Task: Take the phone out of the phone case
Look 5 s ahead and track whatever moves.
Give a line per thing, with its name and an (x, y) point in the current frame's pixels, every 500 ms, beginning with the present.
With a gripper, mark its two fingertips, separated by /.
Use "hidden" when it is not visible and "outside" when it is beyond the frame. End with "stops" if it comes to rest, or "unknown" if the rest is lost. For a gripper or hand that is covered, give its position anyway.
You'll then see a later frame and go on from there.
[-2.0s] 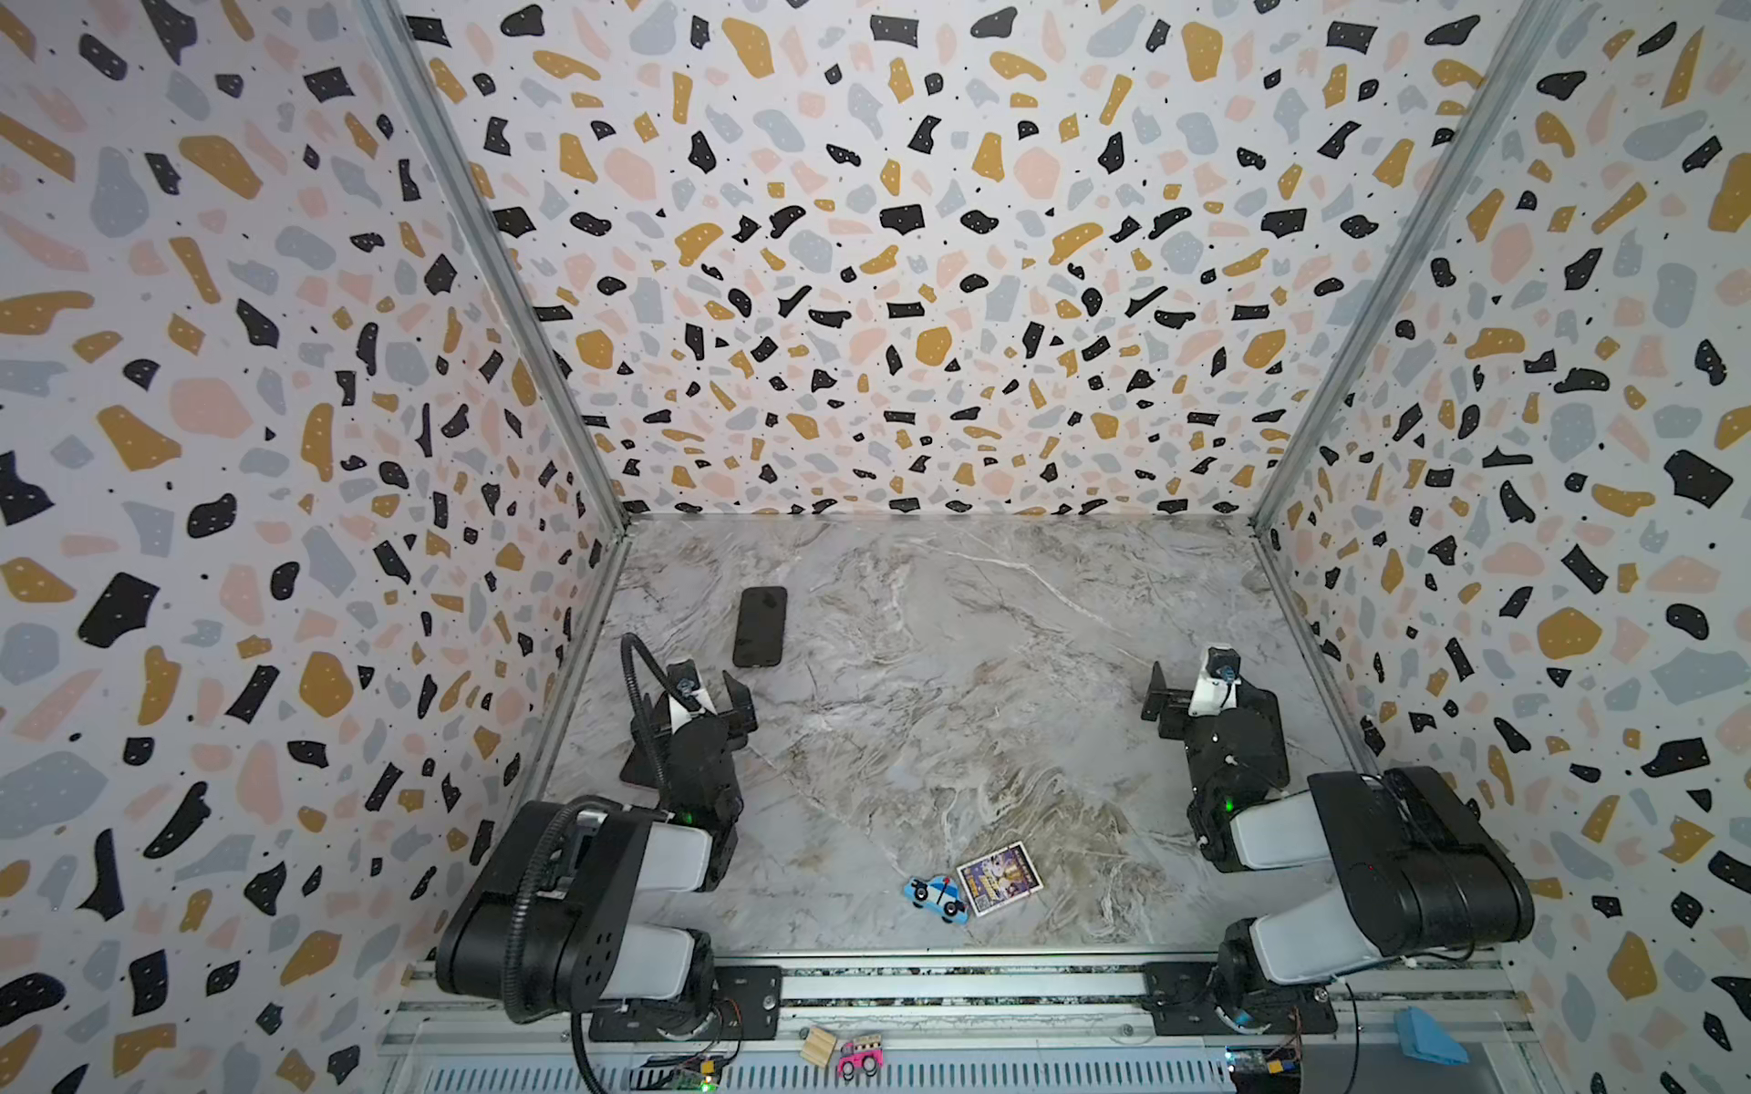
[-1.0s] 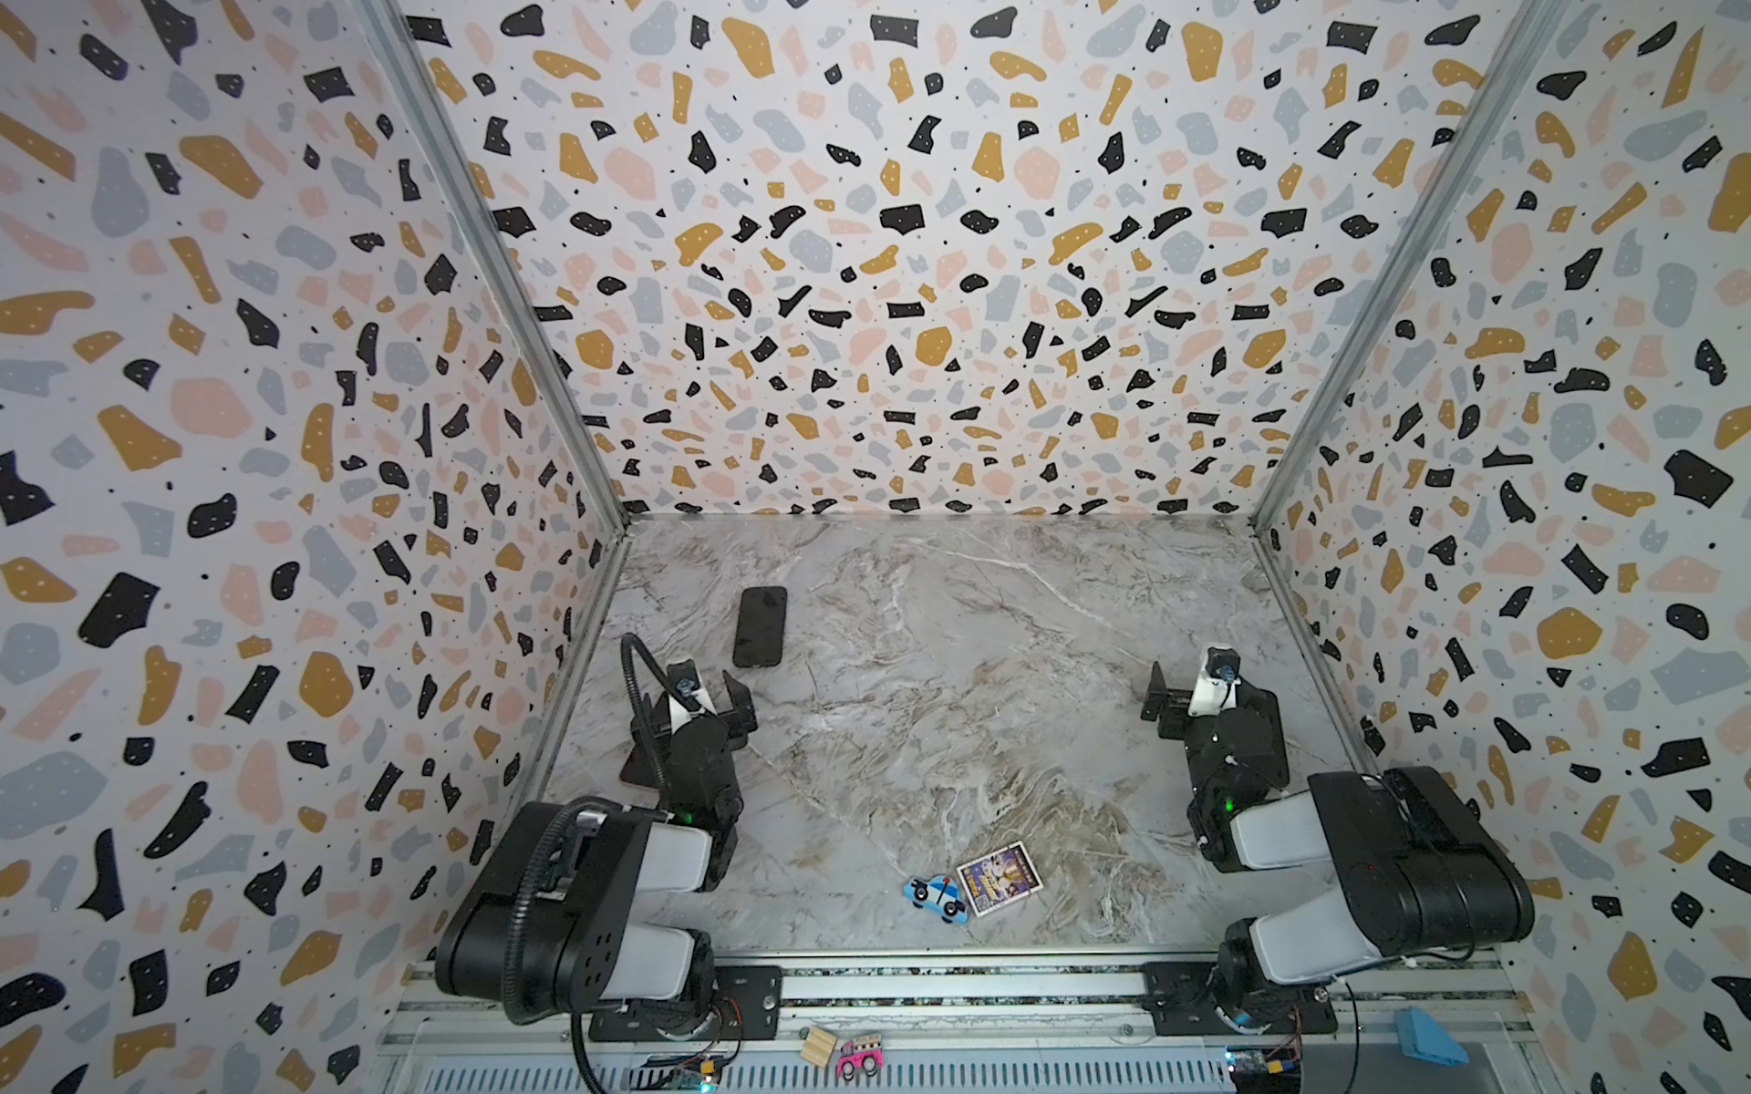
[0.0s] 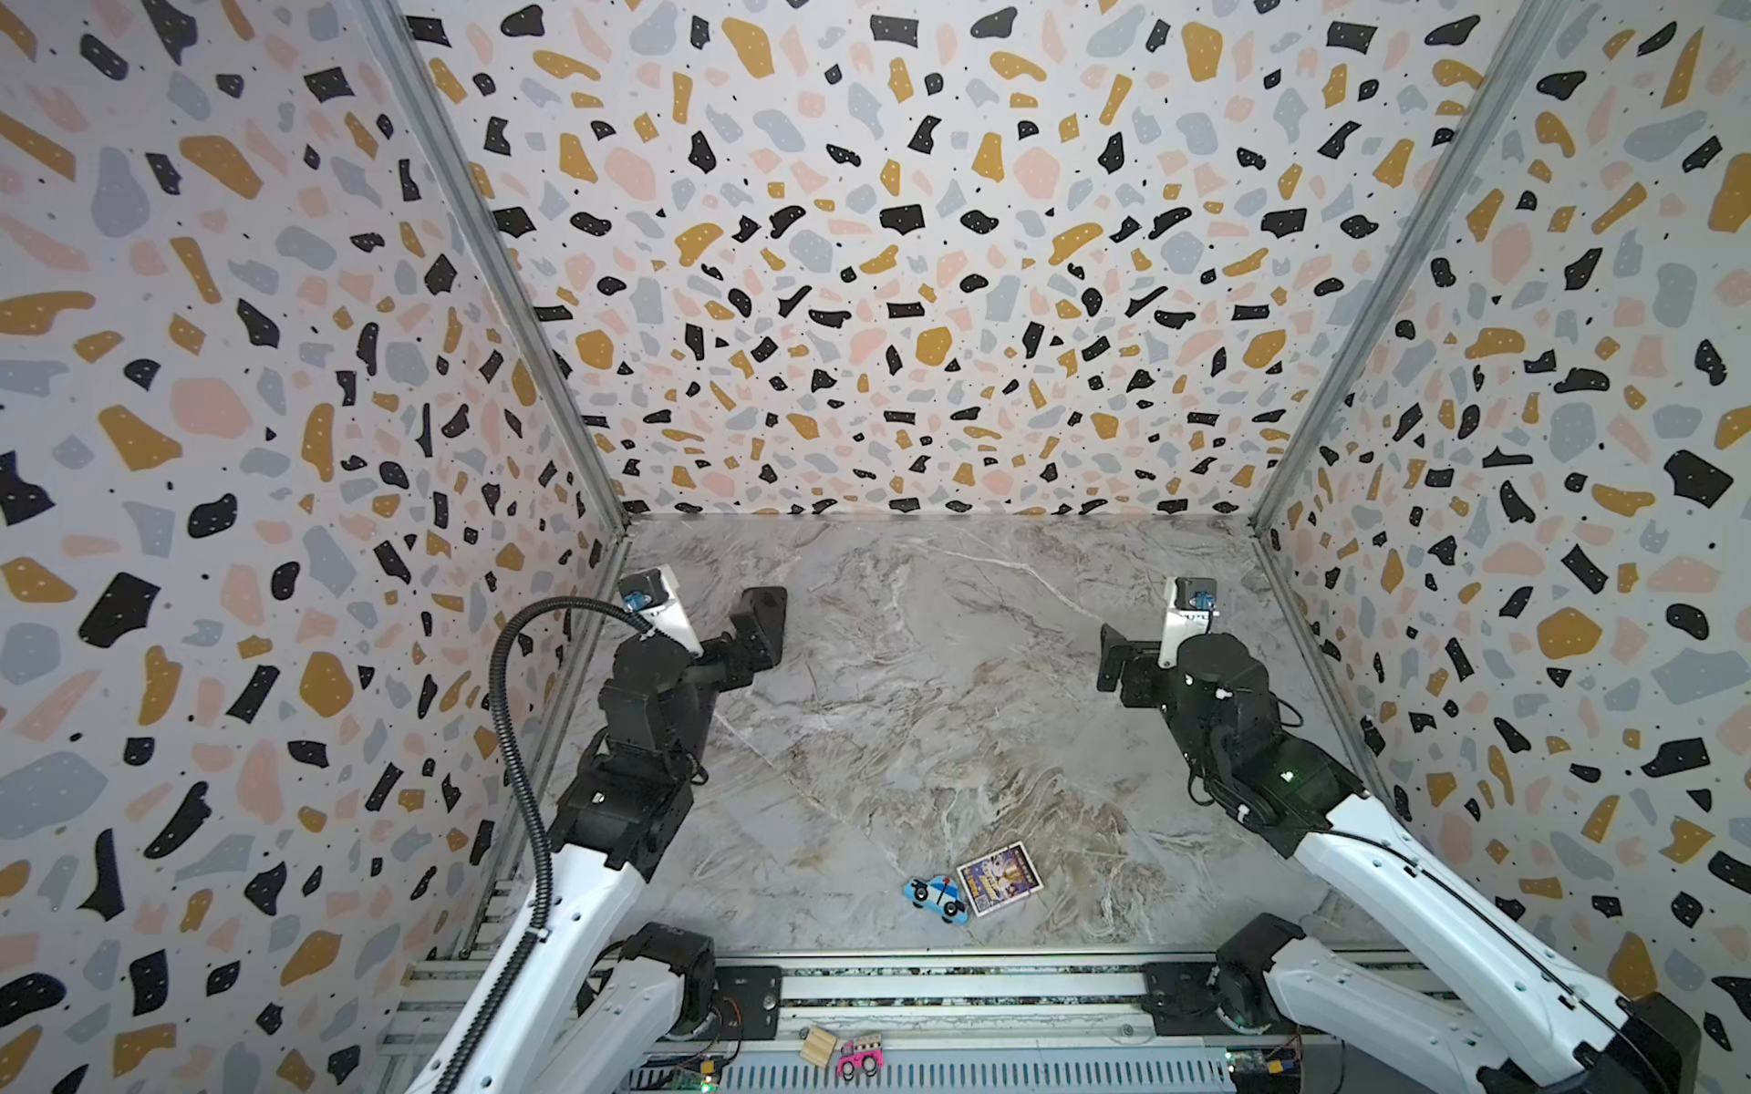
robot's left gripper: (675, 619)/(754, 599) (707, 654)/(784, 646) (710, 673)/(786, 668) stops
robot's right gripper: (1106, 629)/(1185, 630) (1182, 658)/(1266, 678) (1253, 704)/(1324, 748) (1249, 723)/(1308, 772) (1240, 721)/(1296, 768) (1238, 723)/(1293, 770) (1218, 725)/(1275, 767) (1206, 723)/(1268, 759) (1210, 723)/(1274, 758) (1213, 709)/(1276, 743) (1227, 709)/(1285, 742)

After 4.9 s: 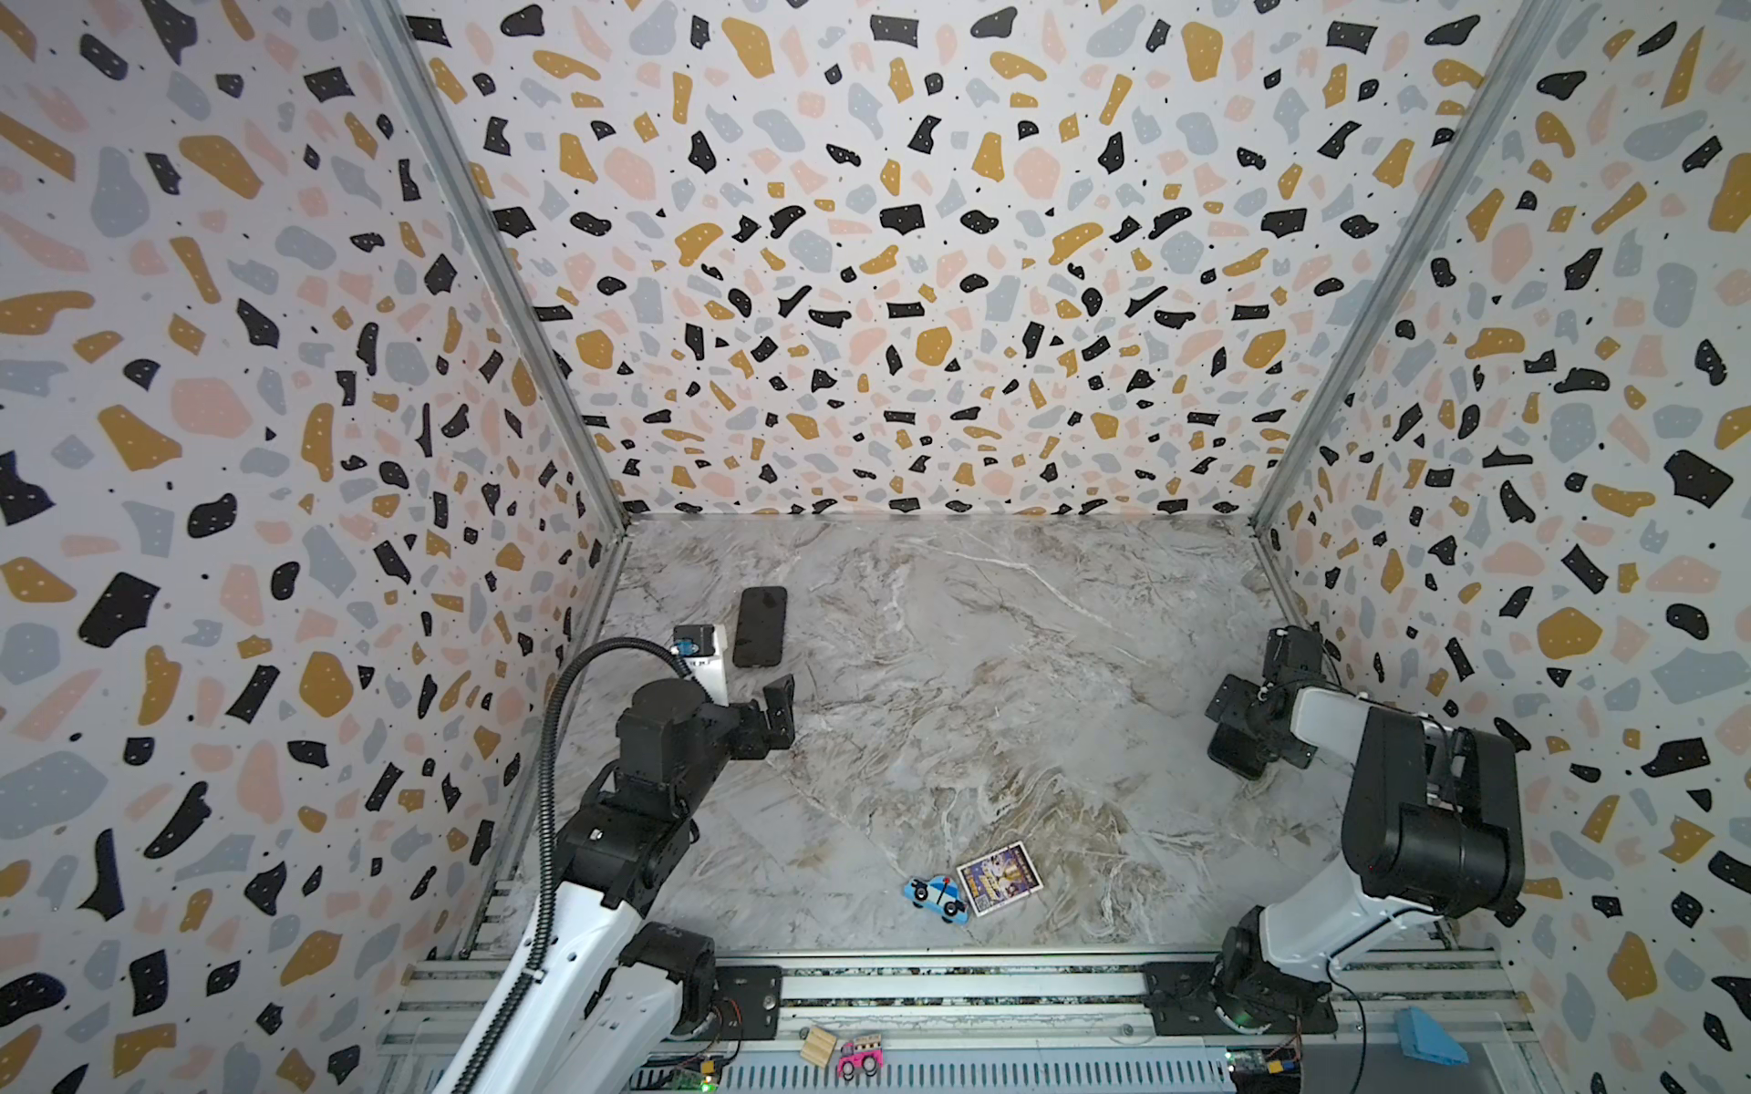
black phone in case: (1250, 730) (1250, 733) (1212, 714) (1110, 690) (1052, 688) (1021, 700) (991, 711) (985, 716) (985, 719) (976, 708) (943, 674)
robot's left gripper: (714, 683)/(790, 681) (714, 683)/(790, 681) (714, 683)/(790, 682) (748, 679)/(817, 678) (852, 678)/(904, 675) (898, 686)/(934, 675) (932, 704)/(958, 690) (942, 707)/(957, 698) (950, 705)/(954, 702) (938, 686)/(941, 684) (894, 661)/(896, 659)
robot's right gripper: (1226, 709)/(1286, 743) (1230, 711)/(1278, 738) (1193, 692)/(1241, 714) (1093, 671)/(1140, 672) (993, 697)/(1031, 672) (966, 713)/(1000, 681) (957, 724)/(988, 688) (951, 735)/(981, 696) (952, 735)/(981, 695) (970, 731)/(1009, 681) (1018, 738)/(1048, 693)

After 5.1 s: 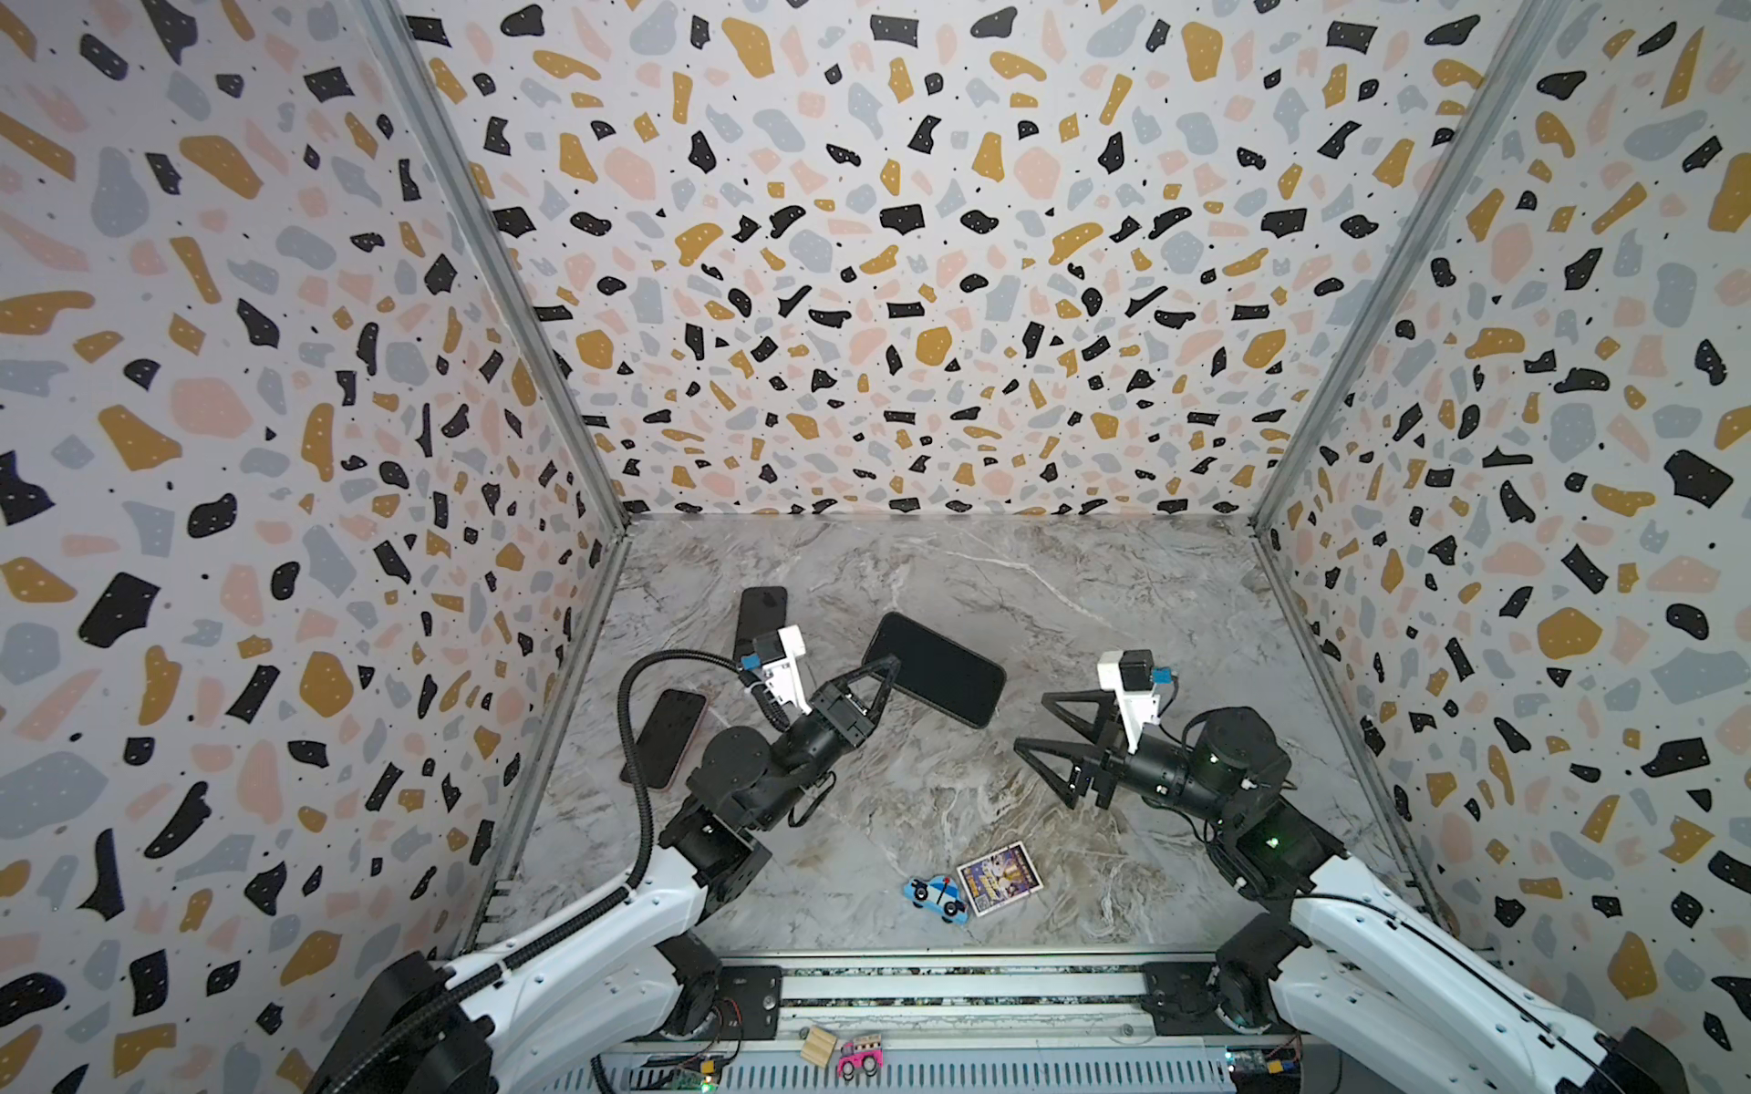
robot's right gripper: (1017, 744)/(1041, 702) (1005, 736)/(1013, 711) (988, 741)/(993, 721) stops

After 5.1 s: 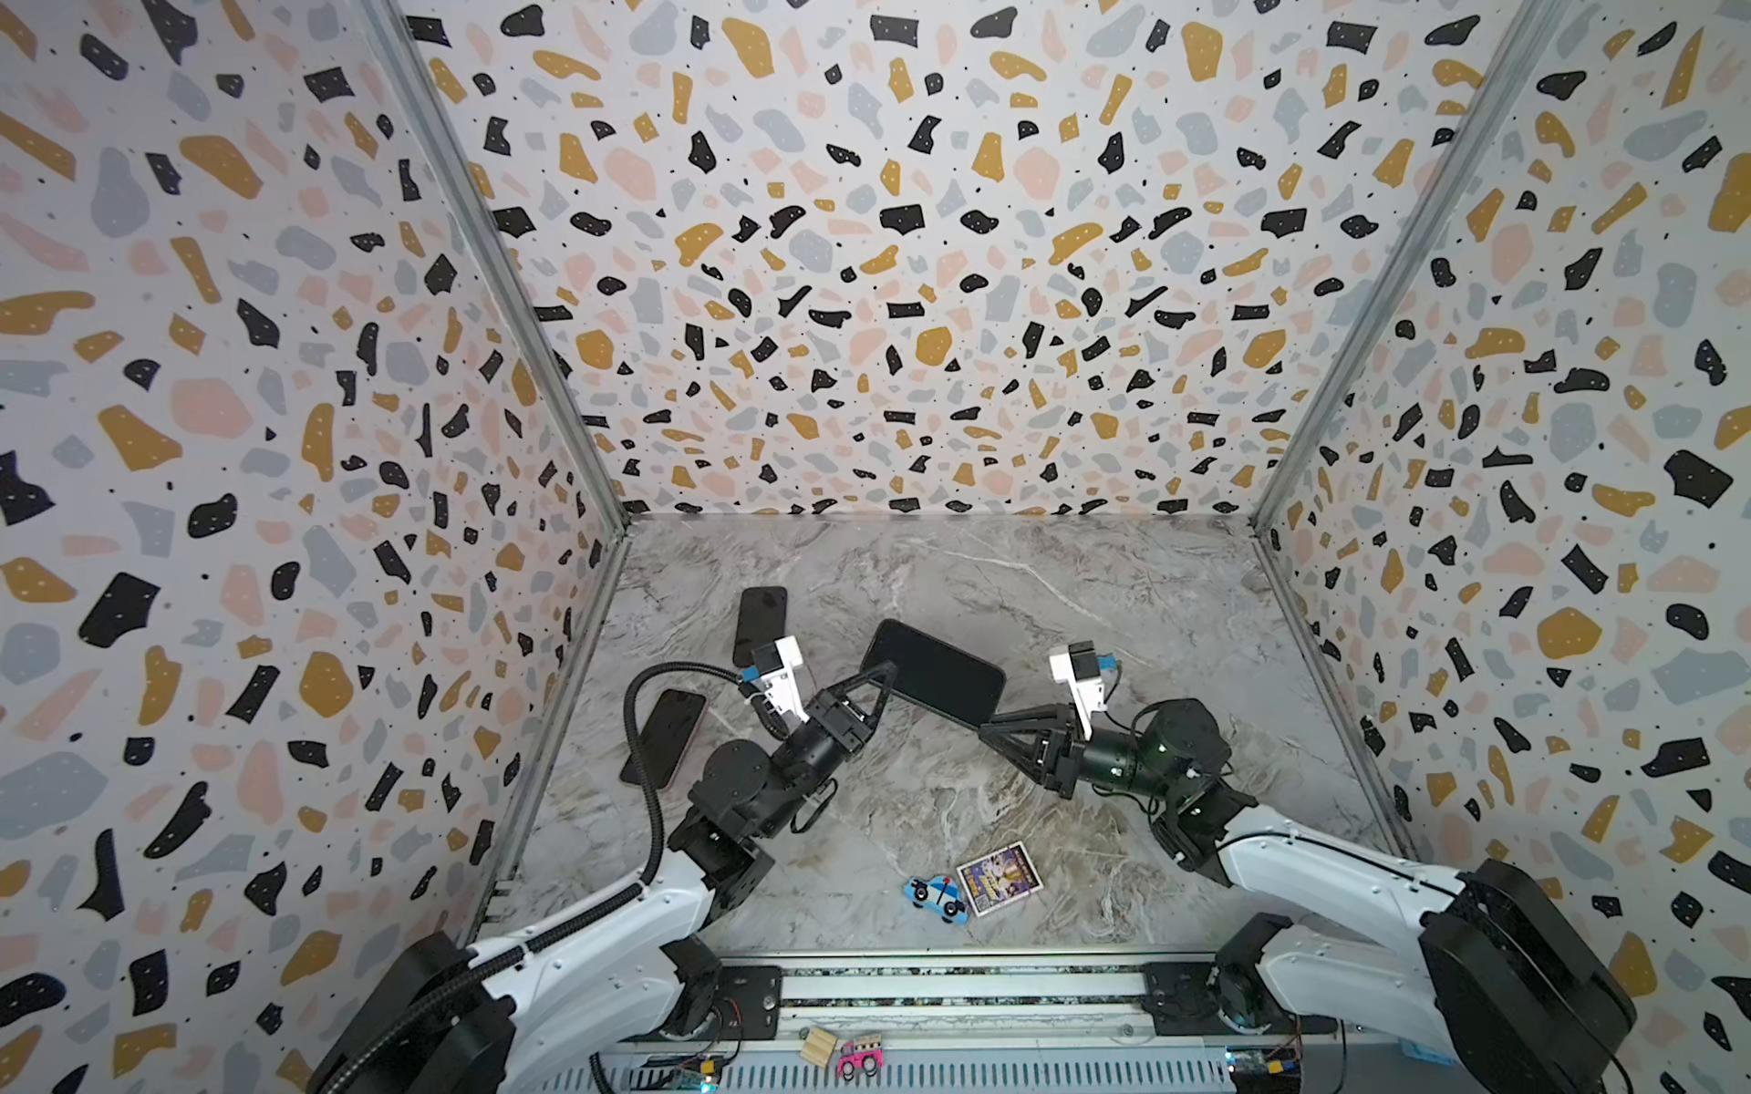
black phone in case: (933, 673) (933, 671) (934, 671) (935, 672) (936, 672) (937, 670) (938, 668) (936, 677) (933, 688) (934, 707) (946, 732)
robot's left gripper: (894, 670)/(895, 668) (891, 666)/(892, 664) (897, 670)/(897, 668) (895, 670)/(896, 668) (896, 670)/(896, 668) (893, 665)/(894, 663) (887, 662)/(888, 659) (913, 685)/(912, 683) (896, 631)/(899, 631) (911, 685)/(915, 688) (926, 699)/(929, 702)
robot's right gripper: (980, 734)/(981, 726) (980, 732)/(980, 730) (983, 735)/(983, 724) (982, 734)/(981, 729) (982, 734)/(981, 729) (978, 721)/(979, 718) (970, 711)/(972, 709) (980, 705)/(981, 704) (1031, 730)/(1043, 706) (1030, 760)/(1038, 713) (1008, 788)/(1010, 738)

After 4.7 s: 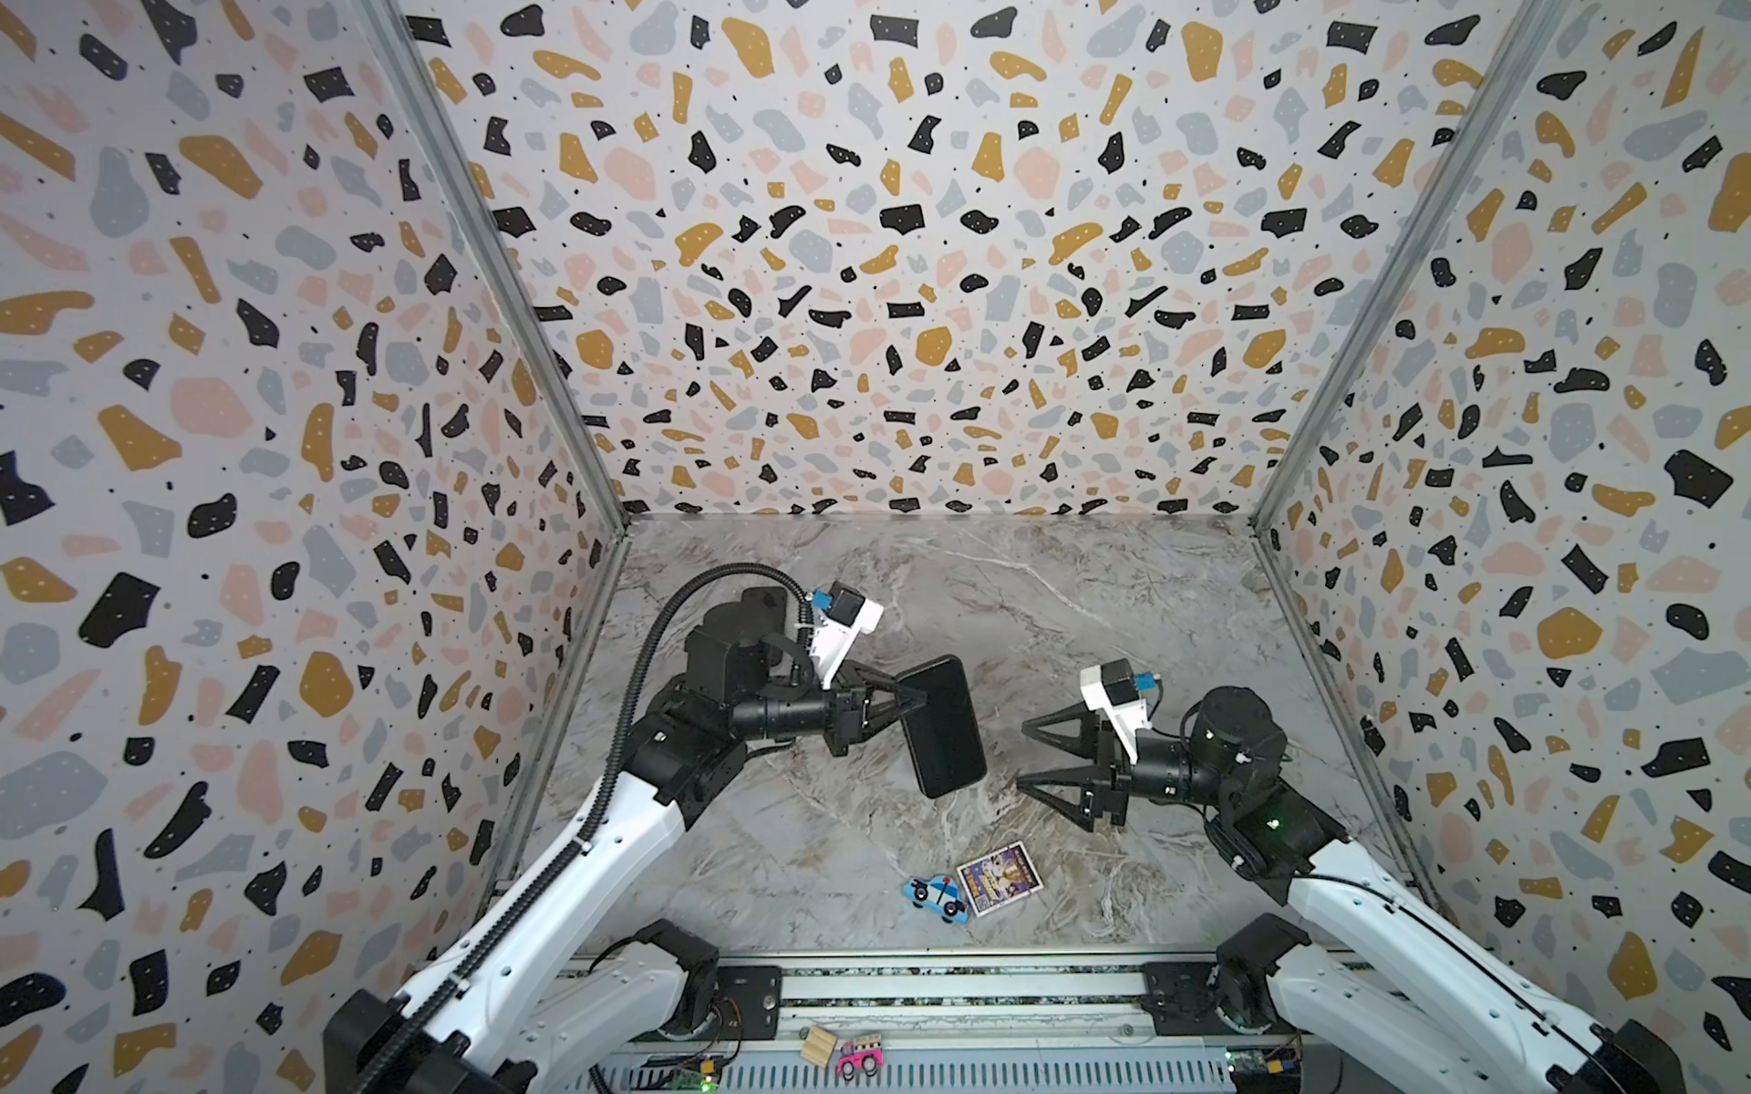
robot's right gripper: (1019, 782)/(1023, 731) (995, 782)/(997, 734) (990, 776)/(988, 728) (988, 822)/(984, 776) (990, 834)/(983, 783) (974, 820)/(962, 767) (975, 827)/(964, 787) (980, 813)/(971, 783) (977, 803)/(972, 784) (977, 807)/(974, 796) (979, 813)/(975, 802)

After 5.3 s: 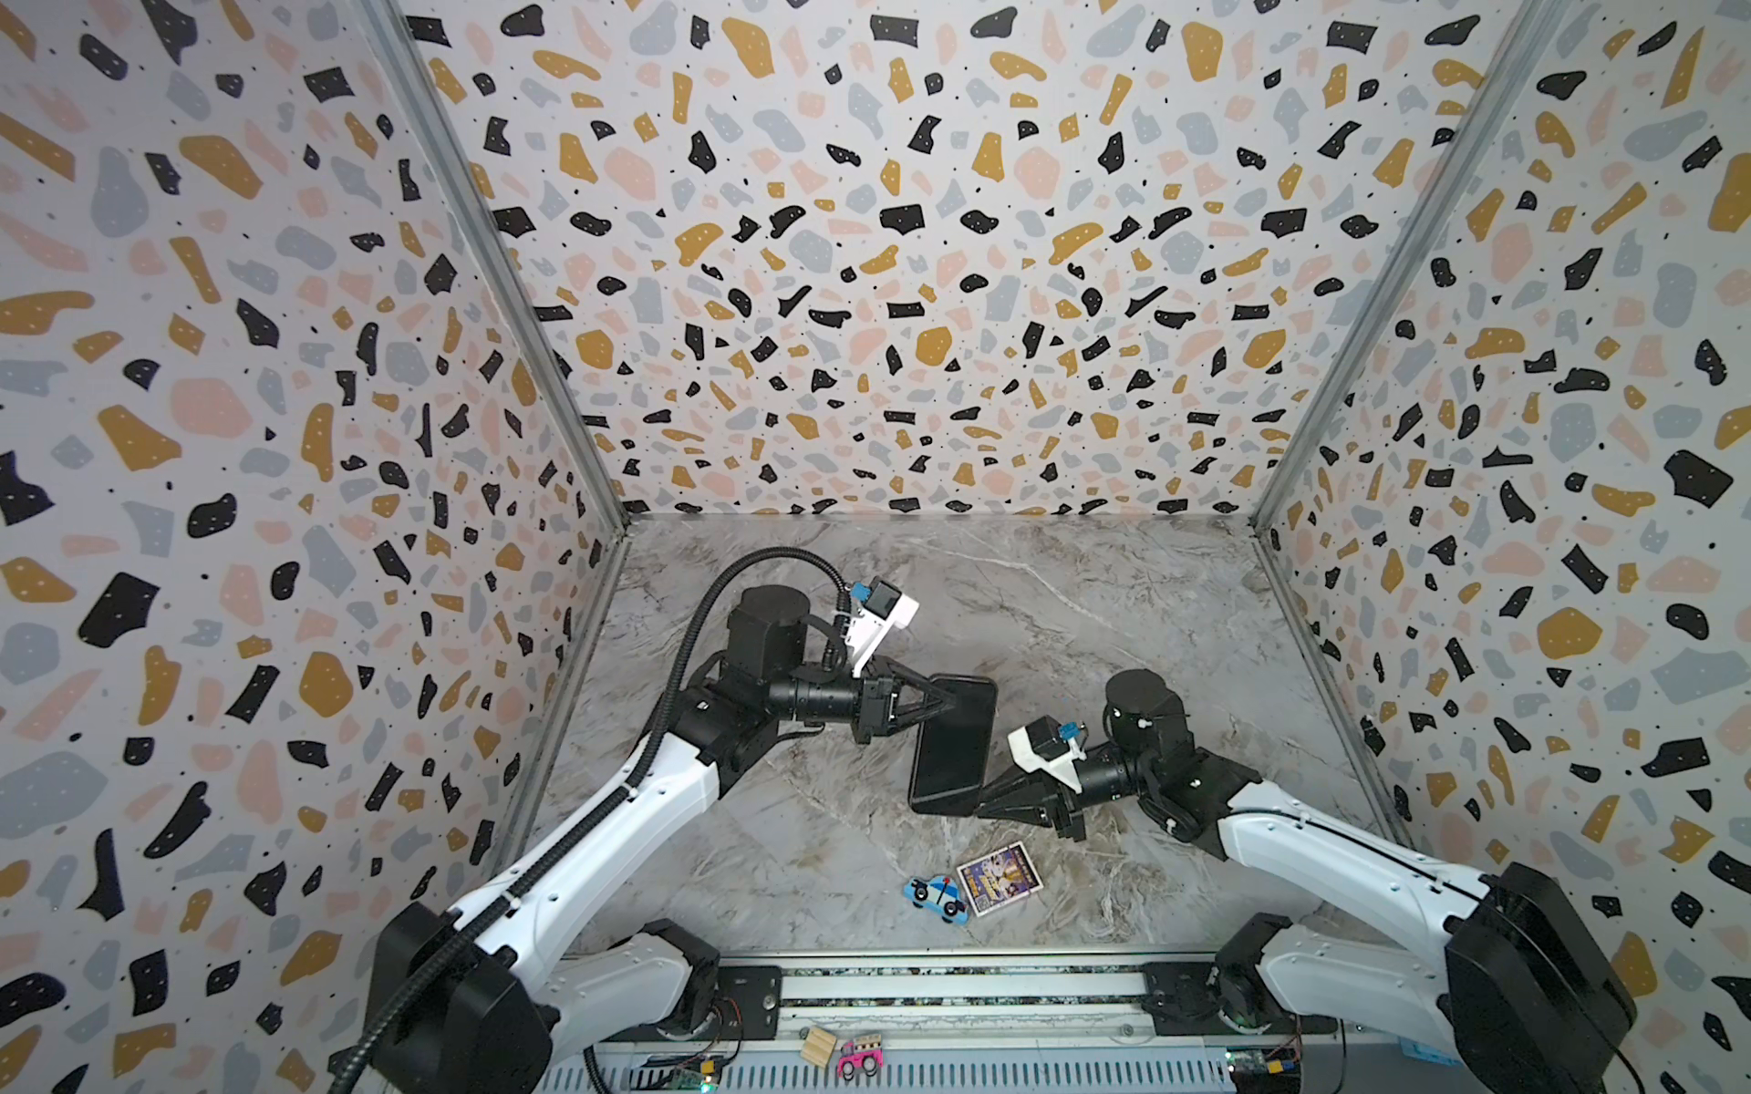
black phone in case: (952, 744) (940, 732) (929, 719) (927, 709) (930, 706) (930, 708) (932, 712) (939, 716) stops
robot's left gripper: (950, 697)/(953, 700) (939, 698)/(943, 700) (925, 667)/(928, 669) (924, 658)/(927, 660) (925, 655)/(928, 657) (925, 657)/(928, 659) (927, 661)/(929, 663) (940, 663)/(941, 666) (956, 664)/(958, 665) stops
robot's right gripper: (976, 817)/(973, 805) (965, 796)/(965, 794) (987, 809)/(982, 778) (979, 818)/(969, 769) (961, 803)/(951, 762) (959, 796)/(951, 768) (955, 787)/(952, 776) (957, 796)/(954, 785) (956, 802)/(953, 791) (952, 796)/(950, 787) (957, 782)/(957, 773)

